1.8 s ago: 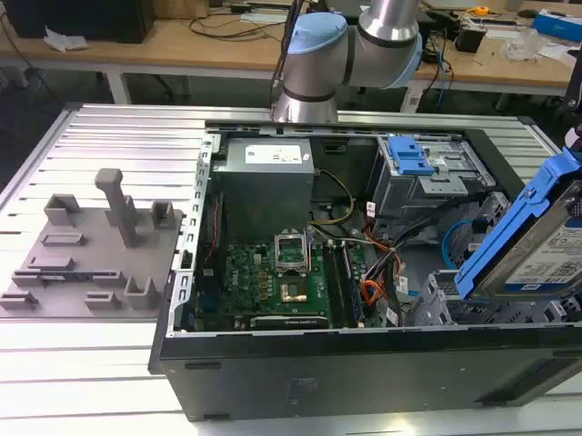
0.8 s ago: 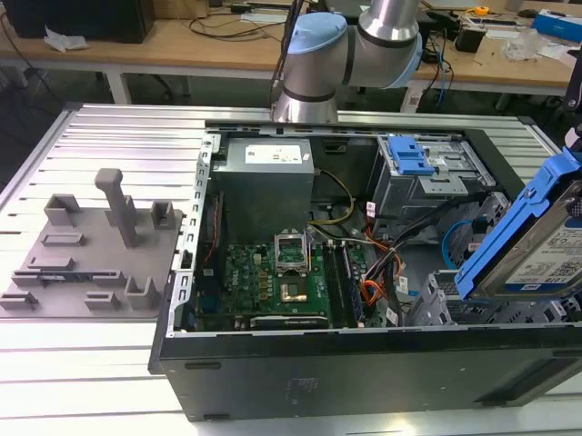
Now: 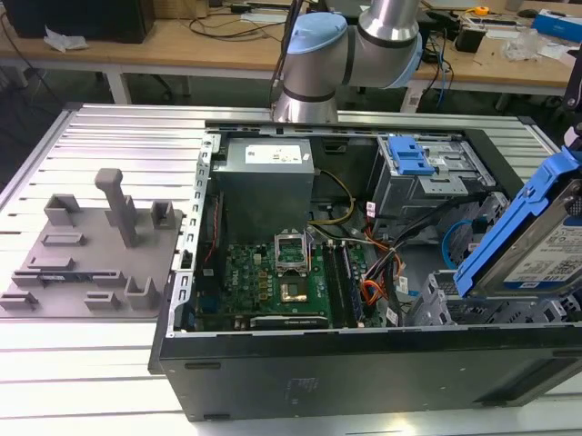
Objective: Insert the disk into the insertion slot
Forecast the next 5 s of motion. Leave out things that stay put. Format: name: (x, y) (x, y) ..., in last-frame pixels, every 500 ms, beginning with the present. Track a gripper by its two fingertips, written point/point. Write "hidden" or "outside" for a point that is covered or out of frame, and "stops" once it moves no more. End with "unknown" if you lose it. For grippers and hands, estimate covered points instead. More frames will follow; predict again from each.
hard disk in blue caddy: (562, 230) (559, 225) (561, 226) (562, 227) (563, 227) (564, 228) (561, 222) (555, 215) (548, 209) (544, 207) (540, 205)
gripper: (563, 186)/outside (560, 183)/outside (559, 184)/(580, 213) (562, 186)/outside (564, 186)/outside (563, 186)/outside (558, 183)/(580, 210) (550, 176)/(571, 202) (541, 169)/(560, 193) (535, 166)/(553, 190) (532, 165)/(550, 189)

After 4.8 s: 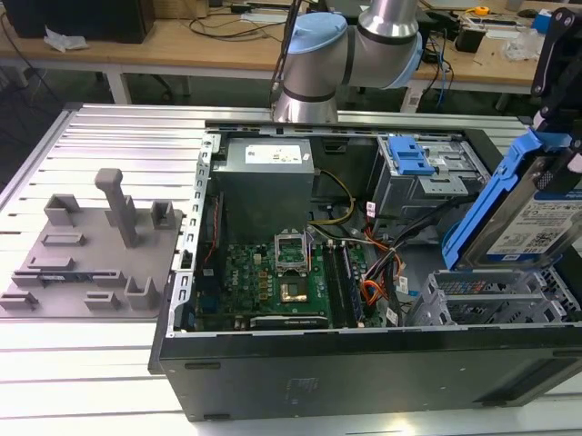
hard disk in blue caddy: (540, 205) (540, 205) (539, 206) (538, 207) (538, 209) (537, 212) (536, 216) (535, 220) (535, 222) (533, 225) (532, 228)
gripper: (532, 165)/(551, 189) (532, 165)/(550, 189) (531, 166)/(550, 189) (530, 168)/(549, 192) (530, 170)/(549, 194) (529, 174)/(546, 198) (528, 178)/(545, 202) (528, 182)/(545, 206) (527, 185)/(545, 209) (526, 188)/(543, 212) (524, 192)/(541, 216)

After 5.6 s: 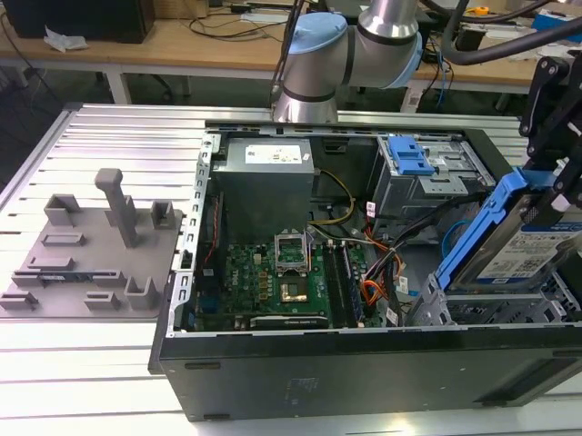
hard disk in blue caddy: (527, 235) (524, 242) (519, 250) (513, 258) (507, 268) (501, 277) (484, 296) (468, 313) stops
gripper: (520, 200)/(537, 224) (515, 207)/(531, 232) (510, 215)/(525, 240) (506, 223)/(520, 248) (499, 234)/(513, 258) (495, 234)/(513, 265) (495, 234)/(512, 266) (490, 225)/(516, 273) (489, 225)/(517, 271) (492, 230)/(526, 270) (498, 230)/(534, 267)

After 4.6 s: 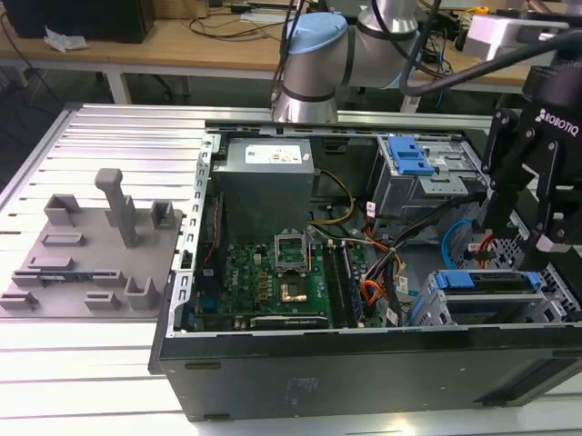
gripper: (493, 231)/(528, 270) (499, 229)/(534, 267) (500, 232)/(533, 269) (499, 228)/(534, 260) (485, 205)/(516, 232) (485, 192)/(514, 215) (508, 190)/(539, 212) (507, 197)/(535, 219) (506, 201)/(536, 224) (504, 205)/(535, 228) (503, 209)/(532, 231)

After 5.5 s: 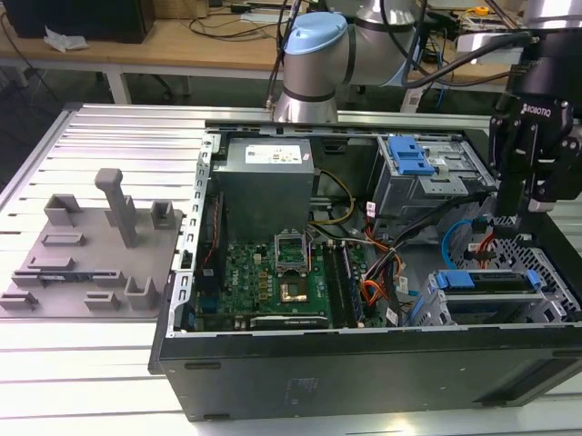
gripper: (505, 217)/(527, 233) (503, 218)/(524, 234) (501, 221)/(522, 237) (501, 224)/(522, 240) (500, 226)/(521, 242) (500, 228)/(519, 243) (504, 234)/(513, 241) (506, 235)/(510, 238) (507, 236)/(510, 238) (505, 232)/(508, 235) (494, 223)/(497, 227)

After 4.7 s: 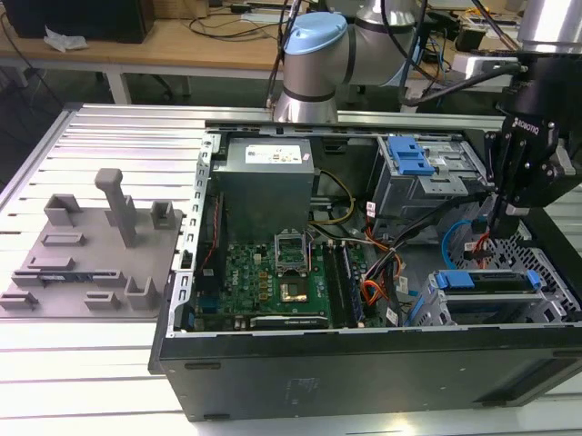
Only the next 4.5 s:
black power connector with colored wires: (501, 229) (502, 230) (503, 232) (504, 233) (505, 235) (506, 237) (507, 239) stops
gripper: (500, 228)/(503, 231) (493, 220)/(495, 224) (497, 226)/(499, 230) (504, 236)/(507, 241) (503, 234)/(506, 239) (512, 242)/(514, 247) stops

